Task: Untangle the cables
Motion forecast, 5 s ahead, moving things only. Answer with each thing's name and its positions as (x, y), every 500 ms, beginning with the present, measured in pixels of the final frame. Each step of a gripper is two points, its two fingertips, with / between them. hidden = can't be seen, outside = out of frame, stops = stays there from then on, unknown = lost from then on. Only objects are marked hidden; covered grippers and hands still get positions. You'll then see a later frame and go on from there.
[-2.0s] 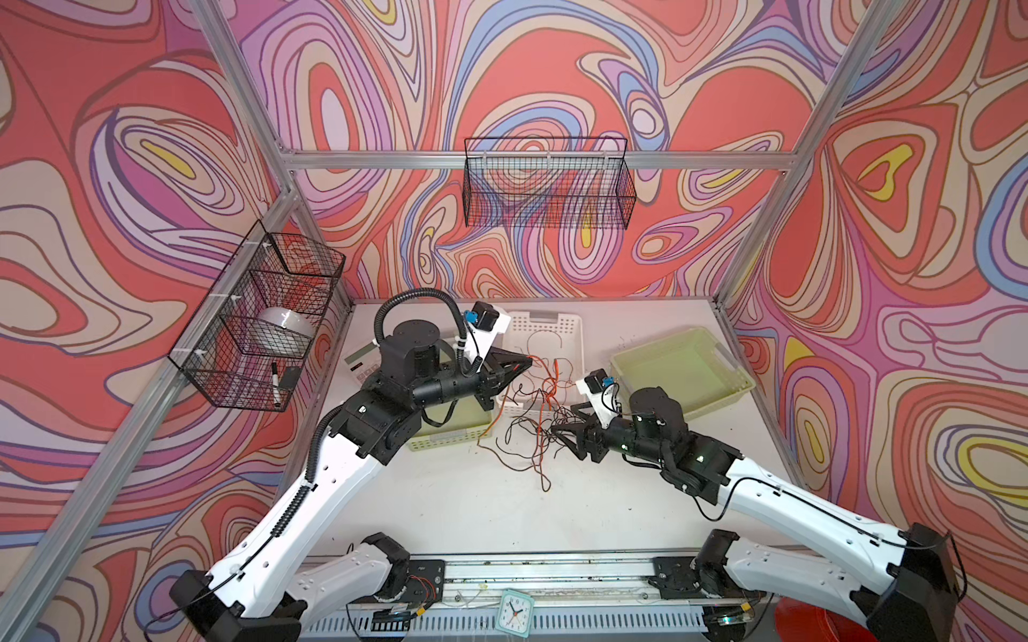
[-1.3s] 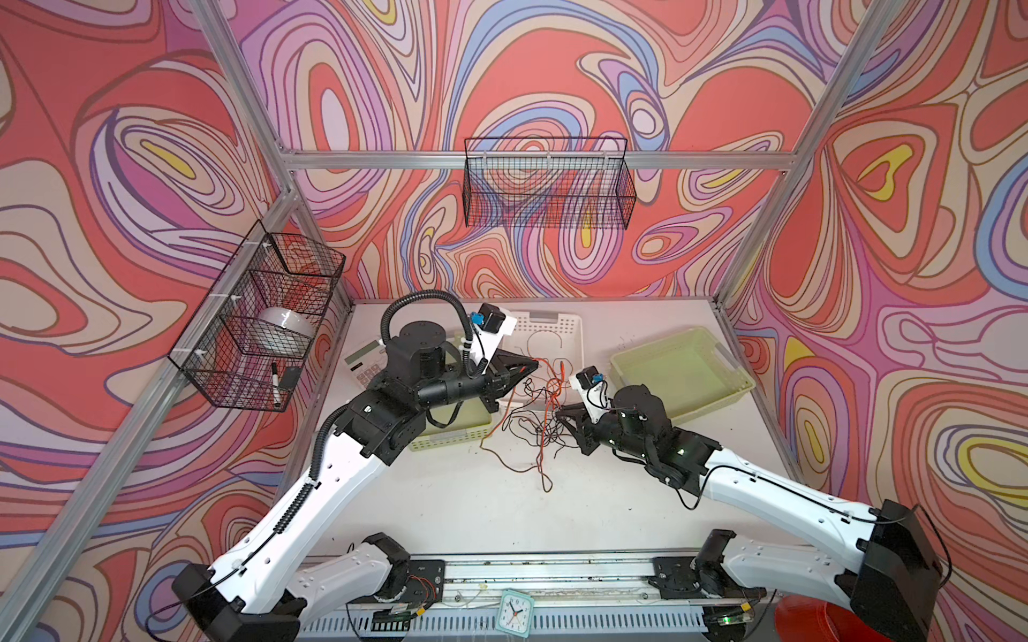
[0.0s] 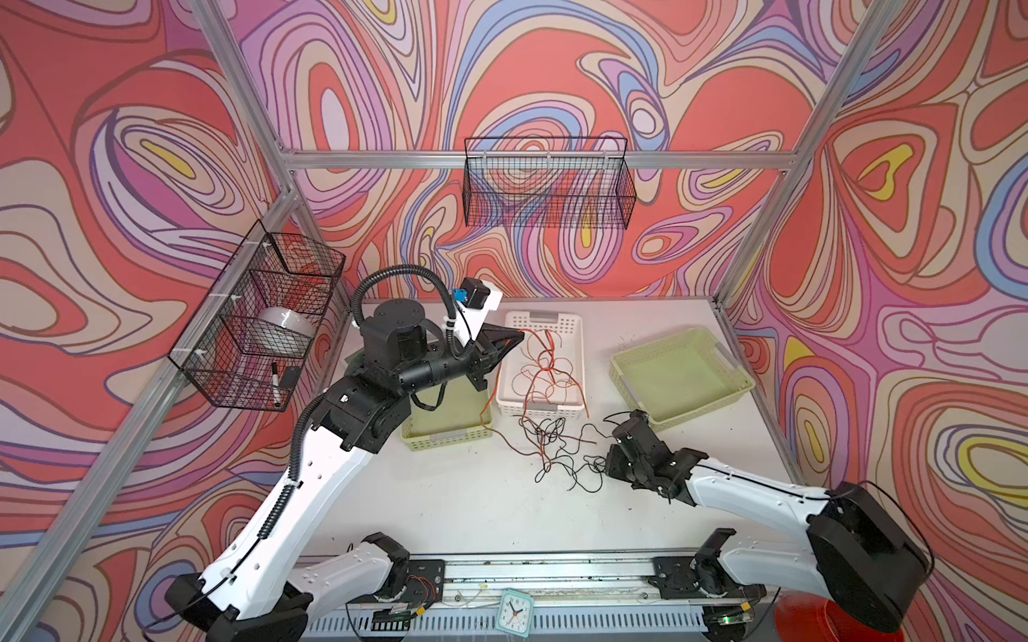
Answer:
red cable: (551, 401) (550, 408) (549, 414) (548, 409) (630, 414) (630, 401) (621, 385) (633, 348) (648, 326) (659, 312) (661, 307)
red cable: (524, 408) (525, 412) (527, 417) (525, 414) (491, 395) (505, 427) (532, 451) (537, 459) (539, 464) (545, 480) (546, 500)
black cable: (567, 451) (571, 452) (575, 453) (569, 453) (573, 457) (580, 439) (589, 438) (593, 429) stops
robot's left gripper: (522, 335)/(523, 336) (531, 341)/(532, 342) (536, 342)/(537, 343) (528, 334)/(530, 334) (467, 329)/(468, 330) (492, 373)/(493, 374) (545, 421)/(546, 422) (550, 436)/(551, 437) (559, 435)/(560, 435) (584, 405)/(596, 419) (596, 435)/(609, 451)
robot's right gripper: (609, 461)/(612, 461) (598, 396)/(623, 390) (543, 403)/(558, 389) (534, 414)/(534, 414) (624, 421)/(624, 421) (632, 366)/(632, 366) (626, 319)/(626, 319) (651, 266)/(651, 266) (669, 250)/(669, 250) (664, 267)/(664, 267) (663, 259)/(663, 259)

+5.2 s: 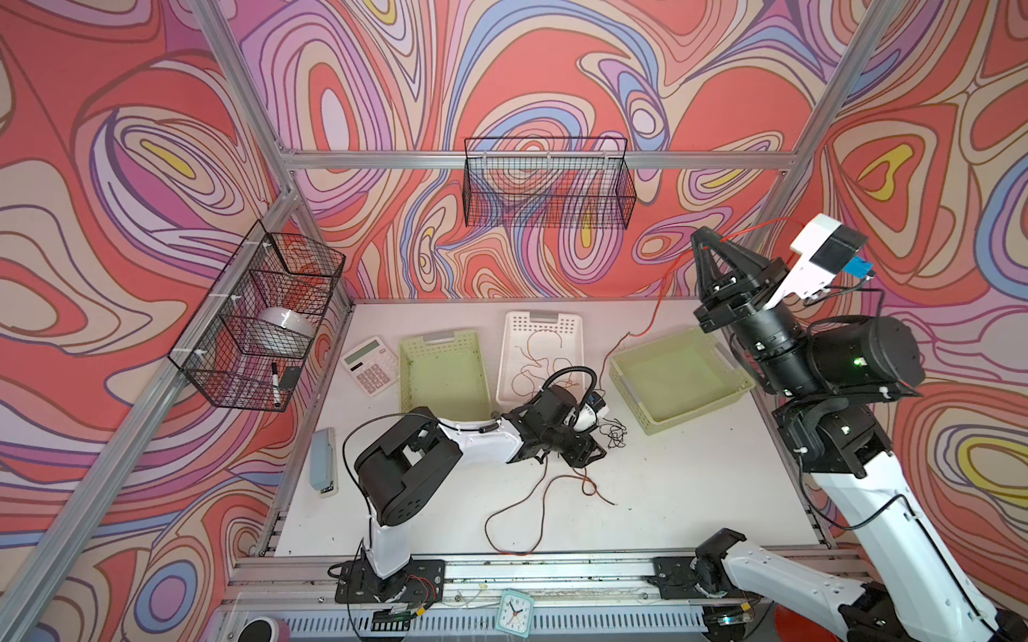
red cable: (662, 305) (681, 292) (667, 297) (659, 309) (673, 287) (674, 313) (663, 354) (659, 368) (665, 380) (670, 376) (675, 375)
red cable: (546, 507) (546, 507) (546, 507) (546, 507) (546, 507) (546, 507) (546, 507) (546, 507) (546, 507) (545, 499) (547, 476)
black cable: (601, 432) (608, 430) (607, 432) (602, 435) (595, 450) (596, 460) (594, 462) (589, 461) stops
robot's left gripper: (593, 442)/(605, 455) (585, 426)/(600, 444) (609, 396)/(629, 418) (604, 430)/(604, 431) (572, 455)/(572, 455) (556, 437)/(573, 455) (539, 426)/(559, 446) (513, 461)/(532, 478) (521, 480)/(538, 495) (536, 468)/(537, 469) (558, 424)/(559, 425)
robot's right gripper: (696, 232)/(696, 232) (696, 219)/(696, 219) (691, 217)/(691, 217) (692, 211)/(692, 211) (693, 216)/(693, 216) (668, 232)/(668, 232) (663, 283)/(663, 283) (654, 336)/(674, 335) (650, 339)/(689, 342) (628, 359)/(659, 356) (563, 405)/(582, 387)

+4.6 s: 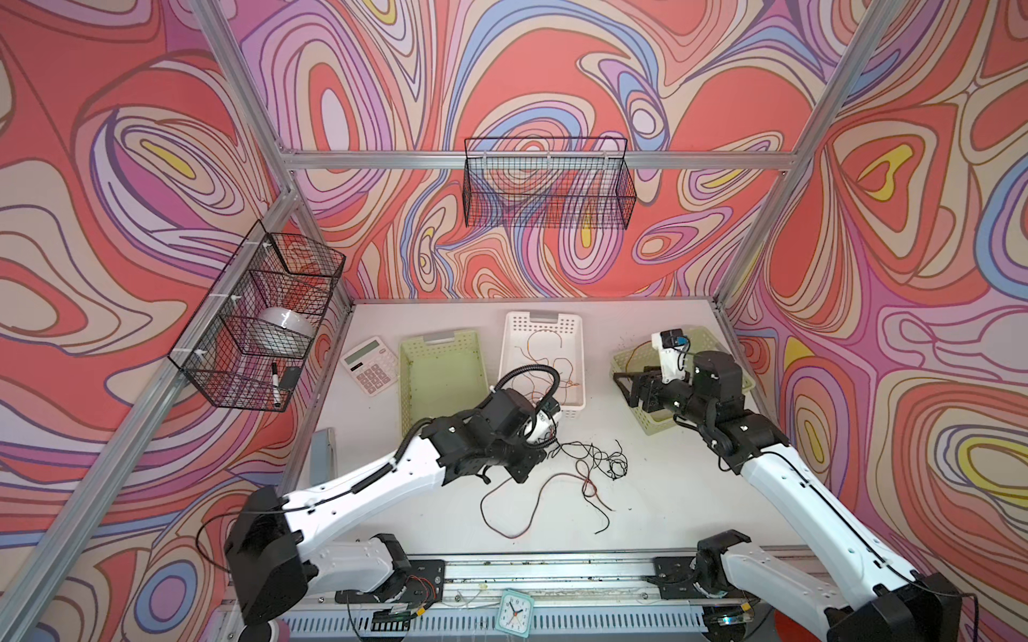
red cable: (545, 498) (548, 470) (545, 439) (537, 407) (534, 388) (536, 380) (541, 382) (549, 395) (557, 408) (562, 408) (569, 420)
black cable: (589, 462) (582, 465) (575, 464) (567, 460) (568, 455) (573, 456) (578, 457) (583, 456) (587, 454) (594, 451) (600, 448)
robot's left gripper: (541, 453)/(542, 454) (561, 421)/(562, 422) (540, 376)/(541, 378) (532, 351)/(534, 352) (529, 327)/(530, 329) (543, 326)/(544, 327) (518, 340)/(519, 342) (491, 393)/(514, 410) (491, 404)/(525, 435) (474, 423)/(505, 458) (505, 446)/(517, 466)
robot's right gripper: (613, 376)/(641, 370) (559, 405)/(577, 387) (565, 424)/(585, 416) (546, 455)/(562, 449) (568, 443)/(588, 436) (543, 435)/(566, 420) (554, 395)/(554, 395) (571, 379)/(571, 379) (584, 384)/(584, 384) (625, 371)/(625, 371) (621, 371)/(621, 371)

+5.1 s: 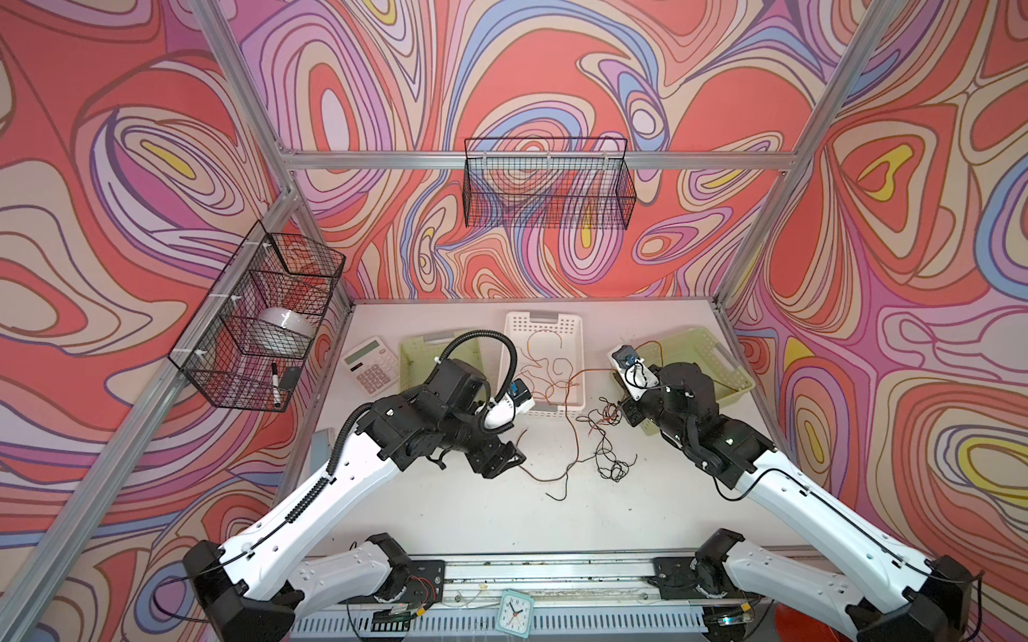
red cable: (570, 422) (562, 432) (559, 438) (557, 421) (553, 410) (550, 409) (550, 409) (551, 409) (545, 404) (537, 404) (536, 399)
robot's left gripper: (506, 431)/(524, 459) (570, 363)/(590, 390) (592, 379)/(592, 380) (584, 363)/(584, 364) (577, 362)/(578, 363) (576, 359)/(576, 360) (578, 362)/(579, 363) (580, 366)/(581, 367) (555, 357)/(556, 358) (510, 358)/(511, 359) (519, 333)/(520, 334)
robot's right gripper: (614, 374)/(614, 374) (591, 383)/(591, 383) (588, 392)/(595, 386) (596, 408)/(608, 403) (596, 404)/(614, 395) (605, 399)/(619, 391) (587, 403)/(597, 391) (579, 401)/(585, 393) (599, 385)/(599, 385) (639, 379)/(639, 379) (633, 401)/(647, 407)

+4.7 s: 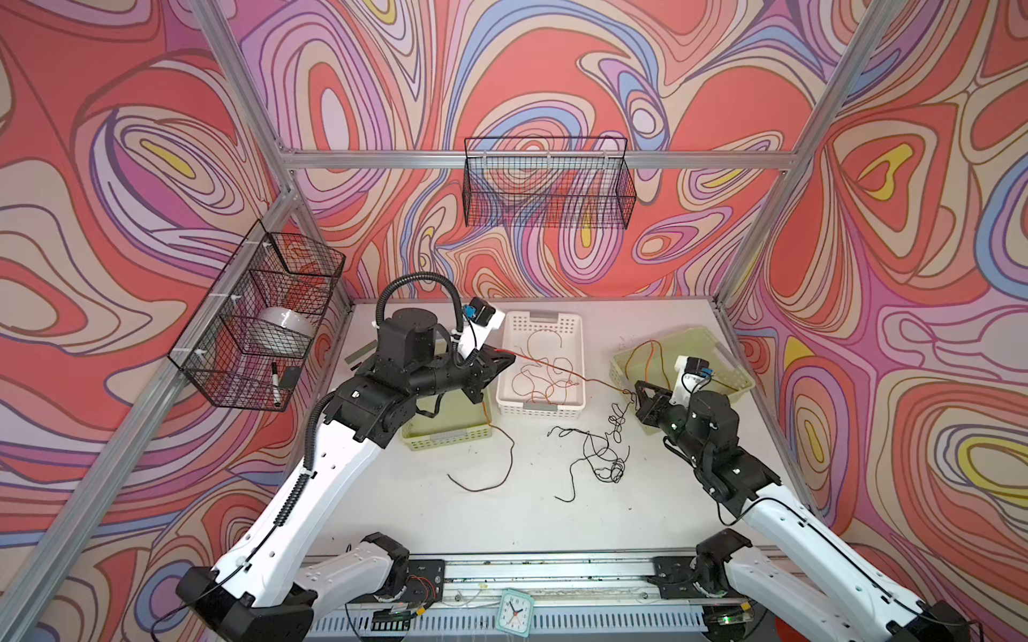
red cable: (533, 406) (537, 395) (541, 383) (587, 346) (669, 320) (673, 366) stops
black cable: (594, 453) (587, 455) (580, 457) (577, 457) (577, 457) (577, 457) (577, 457) (576, 457) (571, 456) (549, 455) (506, 458)
robot's left gripper: (513, 357)/(514, 358) (523, 329)/(523, 330) (538, 330)/(539, 331) (621, 233)/(622, 234) (687, 239)/(688, 240) (673, 313)/(695, 326) (616, 317)/(646, 344) (524, 398)/(548, 420) (486, 395)/(515, 416) stops
robot's right gripper: (638, 384)/(638, 384) (624, 406)/(643, 410) (589, 397)/(609, 386) (680, 366)/(696, 370) (692, 404)/(695, 405) (697, 409)/(711, 414) (674, 407)/(687, 410) (600, 461)/(608, 461) (562, 492)/(569, 490) (553, 492)/(553, 492) (525, 423)/(525, 423)

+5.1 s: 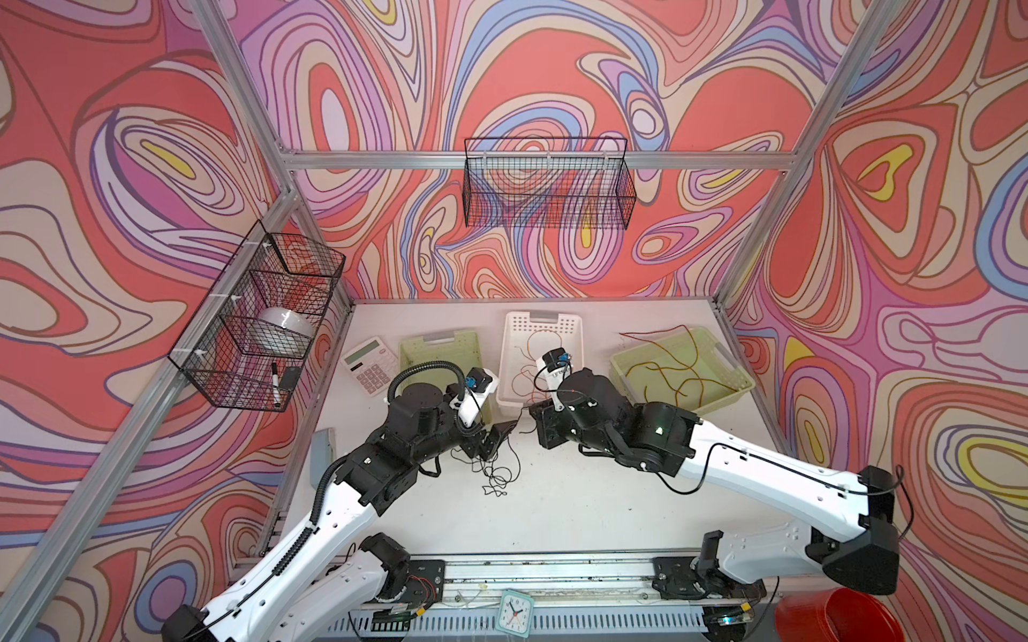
black cable: (495, 459) (506, 451) (519, 441) (534, 428) (540, 417) (543, 412) (546, 407) (548, 404) (541, 402) (541, 401) (548, 411)
robot's left gripper: (486, 392)/(515, 422) (525, 376)/(550, 405) (579, 361)/(579, 362) (577, 341)/(578, 342) (579, 341)/(580, 341) (589, 331)/(590, 332) (582, 288)/(583, 289) (560, 252)/(561, 253) (562, 259)/(563, 260) (567, 272)/(567, 272) (561, 277)/(574, 286)
robot's right gripper: (531, 409)/(531, 409) (538, 386)/(538, 386) (562, 371)/(562, 371) (596, 393)/(626, 379) (549, 399)/(577, 376) (540, 371)/(548, 365) (552, 412)/(552, 412) (557, 443)/(564, 439) (547, 425)/(566, 409) (522, 393)/(543, 375) (535, 379)/(535, 379)

